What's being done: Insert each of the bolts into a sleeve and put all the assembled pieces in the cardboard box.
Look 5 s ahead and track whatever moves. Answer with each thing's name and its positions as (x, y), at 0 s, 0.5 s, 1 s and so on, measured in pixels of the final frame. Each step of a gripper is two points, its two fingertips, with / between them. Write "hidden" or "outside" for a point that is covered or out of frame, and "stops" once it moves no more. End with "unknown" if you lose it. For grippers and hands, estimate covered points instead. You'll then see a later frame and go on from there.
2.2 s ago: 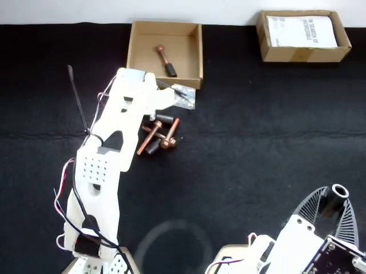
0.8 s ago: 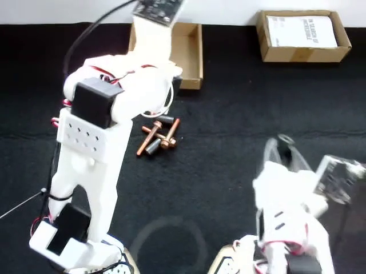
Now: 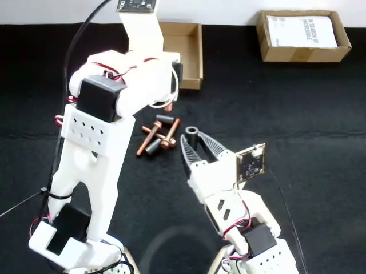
copper bolt: (170, 86) (182, 94) (180, 94) (180, 98) (183, 104) (186, 110) (187, 109) (191, 106) (192, 115) (185, 127) (178, 139)
black sleeve: (192, 139) (188, 138) (188, 139) (188, 140) (188, 140) (188, 140) (188, 143) (188, 143) (189, 144) (184, 144) (178, 143)
left gripper: (165, 72)/(176, 75) (177, 80)/(189, 83) (173, 77)/(188, 82) (174, 80)/(190, 85) (176, 86)/(192, 92) (179, 92)/(195, 99) (181, 90)/(197, 97) (185, 87)/(201, 93) (186, 98)/(201, 104) (176, 115)/(199, 124) (164, 133)/(198, 146)
right gripper: (183, 135)/(199, 132) (179, 134)/(195, 131) (179, 137)/(194, 132) (179, 138)/(194, 132) (179, 138)/(194, 132) (179, 138)/(194, 132) (179, 140)/(194, 135) (179, 140)/(194, 136) (180, 141)/(196, 137) (175, 140)/(191, 136) (169, 139)/(185, 134)

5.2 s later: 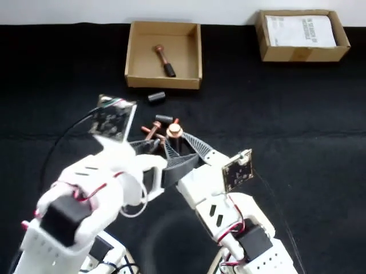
copper bolt: (174, 143) (202, 86) (196, 31) hidden hidden hidden hidden hidden (172, 62) (170, 65) (168, 68)
black sleeve: (175, 143) (202, 83) (196, 27) (188, 38) (183, 44) hidden hidden hidden (176, 67) (174, 71) (173, 75)
assembled copper bolt with black sleeve: (166, 61) (166, 61) (166, 61) (166, 61) (166, 61) (165, 62) (146, 63) (143, 64) stops
left gripper: (160, 140)/(198, 155) (109, 141)/(127, 145) (73, 126)/(79, 127) (73, 128)/(78, 129) (73, 130)/(78, 131) (73, 131)/(78, 132) (73, 131)/(78, 132) (74, 133)/(78, 134) (73, 134)/(78, 135) (71, 135)/(76, 136) (69, 135)/(74, 136)
right gripper: (166, 139)/(183, 134) (192, 78)/(210, 77) (186, 25)/(204, 25) (182, 36)/(196, 35) (177, 49)/(191, 46) (170, 64)/(186, 57) (176, 70)/(197, 64) (165, 94)/(184, 86) (158, 112)/(175, 102) (157, 118)/(172, 107) (157, 125)/(169, 112)

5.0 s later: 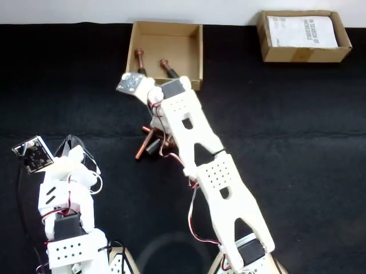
copper bolt: (146, 142) (145, 141) (144, 140) (144, 140) (144, 140) (144, 140) (144, 140) (144, 140) (145, 140) (146, 139) (143, 119)
black sleeve: hidden hidden hidden (193, 62) (253, 140) hidden hidden hidden hidden hidden hidden
left gripper: (69, 135)/(74, 136) (69, 135)/(74, 136) (69, 135)/(74, 136) (79, 152)/(86, 153) (83, 155)/(90, 157) (96, 146)/(105, 148) (111, 134)/(123, 136) (126, 121)/(142, 125) (140, 127)/(155, 131) (144, 130)/(154, 134) (141, 110)/(150, 113)
right gripper: (157, 125)/(169, 112) (160, 123)/(166, 115) (160, 98)/(168, 90) (187, 64)/(200, 55) (246, 143)/(262, 133) (266, 169)/(283, 162) (277, 179)/(294, 176) (288, 190)/(304, 190) (290, 191)/(306, 191) (290, 191)/(306, 191) (275, 173)/(291, 173)

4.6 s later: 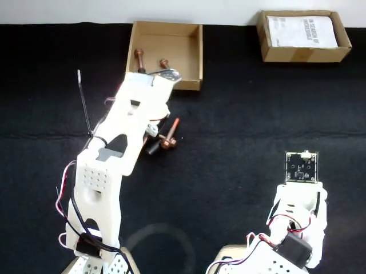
copper bolt: (146, 139) (143, 114) (138, 88) (109, 93) (108, 131) (158, 115) (200, 114) (210, 109) (222, 111) (215, 110) (213, 115)
black sleeve: hidden hidden (259, 150) (215, 144) stops
left gripper: (144, 131)/(153, 134) (140, 104)/(149, 107) (134, 75)/(145, 78) (100, 74)/(120, 76) (98, 113)/(118, 116) (150, 94)/(169, 97) (194, 95)/(210, 100) (204, 91)/(221, 96) (218, 92)/(235, 98) (209, 94)/(226, 98) (206, 99)/(222, 104)
right gripper: (290, 191)/(306, 191) (271, 169)/(287, 169) (249, 143)/(267, 144) (205, 139)/(222, 139) (204, 139)/(221, 140) (204, 139)/(221, 140) (204, 142)/(220, 141) (205, 139)/(221, 137) stops

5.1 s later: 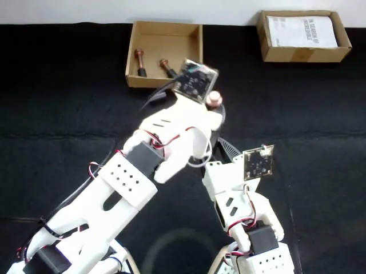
copper bolt: (213, 116) (214, 116) (216, 117) (219, 114) (224, 109) (224, 111) (220, 122) (218, 135) (218, 141) (218, 142) (215, 115)
black sleeve: (214, 146) (214, 146) (215, 146) (215, 146) (217, 146) (217, 146) (218, 146) (219, 146) (219, 145) (218, 142) (215, 113)
left gripper: (206, 100)/(222, 105) (208, 101)/(224, 105) (210, 101)/(225, 106) (214, 97)/(229, 102) (219, 89)/(235, 95) (220, 94)/(235, 99) (214, 108)/(229, 112) (211, 118)/(231, 126) (188, 122)/(207, 131) (151, 123)/(162, 128) (112, 133)/(119, 135)
right gripper: (204, 140)/(220, 138) (204, 140)/(220, 138) (205, 140)/(221, 138) (205, 141)/(222, 139) (205, 141)/(223, 140) (205, 141)/(224, 140) (207, 141)/(225, 139) (208, 141)/(227, 140) (208, 137)/(228, 137) (207, 131)/(227, 131) (204, 100)/(225, 100)

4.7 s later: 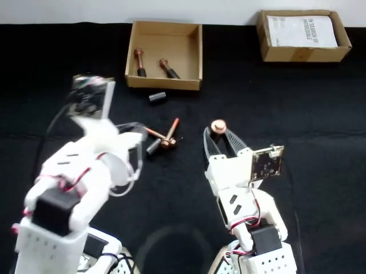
copper bolt: (218, 142) (213, 98) (184, 46) (177, 52) (170, 58) (160, 66) hidden (153, 71) stops
black sleeve: (218, 141) (213, 94) (185, 43) hidden hidden (154, 73) hidden (154, 73) stops
left gripper: (136, 123)/(144, 127) (97, 139)/(102, 140) (71, 132)/(75, 133) (72, 134)/(77, 135) (73, 137)/(78, 138) (74, 138)/(78, 139) (74, 138)/(78, 139) (74, 138)/(78, 140) (73, 140)/(77, 141) stops
right gripper: (206, 128)/(226, 129) (203, 81)/(224, 80) (176, 38)/(192, 37) (170, 49)/(185, 42) (164, 60)/(177, 47) (164, 67)/(181, 51) (156, 88)/(175, 74) (155, 106)/(162, 89) (158, 106)/(157, 91) (158, 102)/(156, 93) (161, 96)/(160, 86)

